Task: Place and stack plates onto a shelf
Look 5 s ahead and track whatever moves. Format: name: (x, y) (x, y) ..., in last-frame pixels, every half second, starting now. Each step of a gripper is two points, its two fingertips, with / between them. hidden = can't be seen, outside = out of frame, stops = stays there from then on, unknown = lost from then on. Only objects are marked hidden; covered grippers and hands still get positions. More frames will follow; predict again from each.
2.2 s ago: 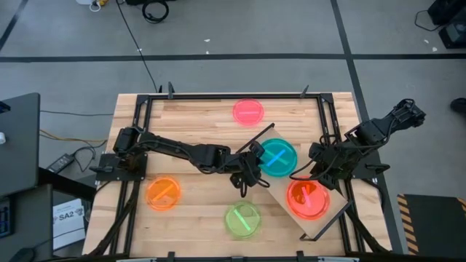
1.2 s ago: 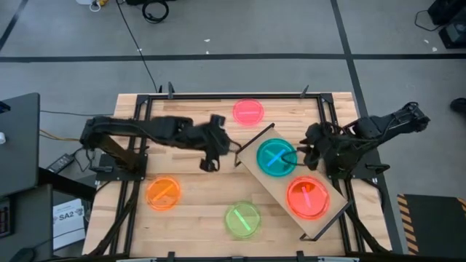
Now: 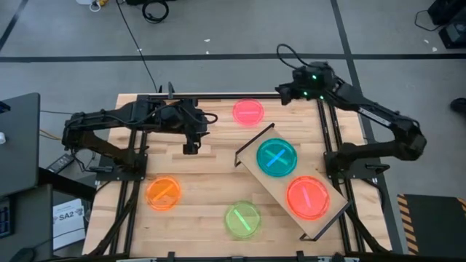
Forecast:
robot's left gripper: (209, 123)/(209, 133) (207, 123)/(207, 133) (199, 117)/(200, 127) (197, 112)/(199, 121) (191, 106)/(192, 115) (191, 99)/(191, 107) stops
robot's right gripper: (275, 89)/(279, 87) (267, 96)/(271, 95) (264, 95)/(268, 94) (266, 104)/(271, 104) (265, 111)/(271, 111) (263, 114)/(268, 115) (265, 113)/(270, 114) (258, 116)/(262, 117) stops

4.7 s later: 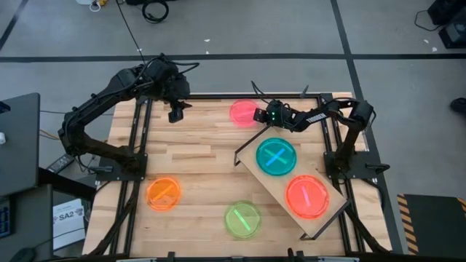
pink translucent plate: (245, 113) (244, 114) (243, 115) (246, 105) (254, 93) (263, 92) (268, 112) (274, 132) (283, 154) (296, 168) (303, 190)
robot's left gripper: (190, 97)/(192, 106) (190, 97)/(192, 106) (190, 98)/(191, 106) (187, 101)/(188, 109) (191, 103)/(192, 111) (206, 112)/(207, 120) (210, 131)/(211, 138) (212, 141)/(213, 147) (215, 147)/(215, 154) stops
robot's right gripper: (258, 115)/(261, 116) (259, 116)/(259, 116) (259, 115)/(259, 115) (262, 104)/(262, 104) (272, 92)/(272, 92) (281, 91)/(281, 91) (286, 102)/(286, 102) (285, 126)/(285, 126) (291, 146)/(291, 146) (311, 154)/(311, 154) (313, 173)/(313, 173)

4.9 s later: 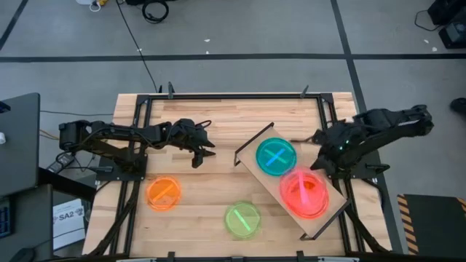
pink translucent plate: (302, 188) (307, 197) stops
robot's left gripper: (215, 147)/(216, 154) (215, 147)/(216, 154) (216, 146)/(216, 154) (216, 146)/(216, 154) (216, 146)/(216, 154) (216, 146)/(216, 153) (213, 143)/(213, 150) (195, 143)/(195, 151) (185, 149)/(185, 156) (184, 150)/(184, 158) (179, 159)/(179, 166)
robot's right gripper: (312, 170)/(312, 170) (315, 177)/(315, 177) (315, 178)/(316, 177) (317, 178)/(318, 176) (316, 180)/(319, 174) (314, 177)/(317, 171) (305, 161)/(308, 154) (296, 153)/(299, 146) (281, 139)/(284, 132) (281, 128)/(283, 121) (281, 136)/(283, 129)

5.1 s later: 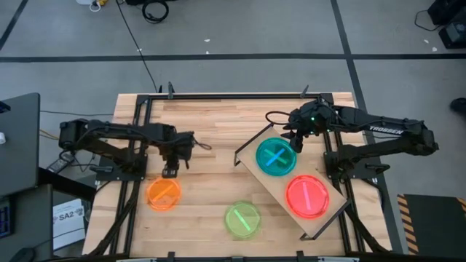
orange translucent plate: (163, 194) (163, 194) (163, 194) (163, 194) (164, 194) (162, 193) (173, 191) (188, 183) (226, 162) (255, 149) (275, 146)
robot's left gripper: (179, 162)/(178, 170) (173, 170)/(171, 177) (171, 173)/(169, 180) (168, 172)/(167, 180) (167, 175)/(167, 177) (164, 175)/(164, 175) (173, 173)/(173, 173) (187, 163)/(187, 163) (214, 145)/(214, 145) (238, 137)/(239, 137) (257, 139)/(257, 139)
robot's right gripper: (281, 136)/(283, 129) (280, 135)/(282, 128) (280, 135)/(282, 128) (280, 135)/(282, 128) (280, 135)/(282, 128) (282, 134)/(284, 128) (286, 123)/(288, 117) stops

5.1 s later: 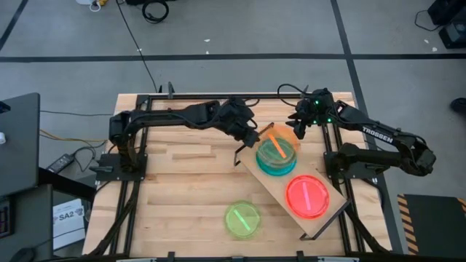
orange translucent plate: (278, 146) (280, 153) (278, 154) (277, 154) stops
robot's left gripper: (259, 140)/(259, 140) (261, 147)/(261, 147) (261, 147)/(262, 147) (261, 147)/(262, 148) (259, 145)/(263, 148) (259, 142)/(263, 144) (259, 145)/(262, 148) (256, 166)/(258, 170) (237, 182)/(239, 188) (232, 191)/(234, 198) (232, 199)/(234, 205)

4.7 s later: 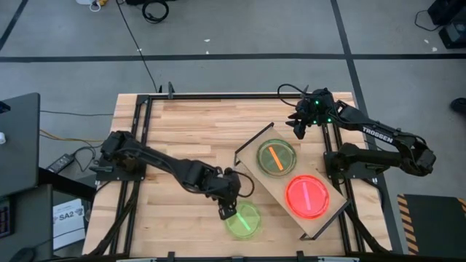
green translucent plate: (243, 220) (243, 220) (243, 220) (243, 220) (241, 221) (236, 221) (227, 217) (221, 190) (216, 163) (210, 135) (229, 112)
robot's left gripper: (231, 194)/(233, 201) (232, 200)/(234, 207) (228, 199)/(231, 205) (229, 202)/(232, 208) (228, 205)/(231, 210) (227, 204)/(227, 204) (220, 199)/(220, 200) (208, 179)/(208, 180) (200, 150)/(200, 150) (195, 122)/(195, 122) (212, 99)/(212, 100)
robot's right gripper: (285, 123)/(288, 118) (286, 124)/(288, 119) (286, 124)/(288, 119) (286, 124)/(288, 119) (286, 124)/(289, 119) (286, 124)/(289, 119) (284, 110)/(288, 104) (279, 106)/(282, 102) (273, 105)/(275, 100) (266, 110)/(267, 104) (256, 107)/(259, 102)

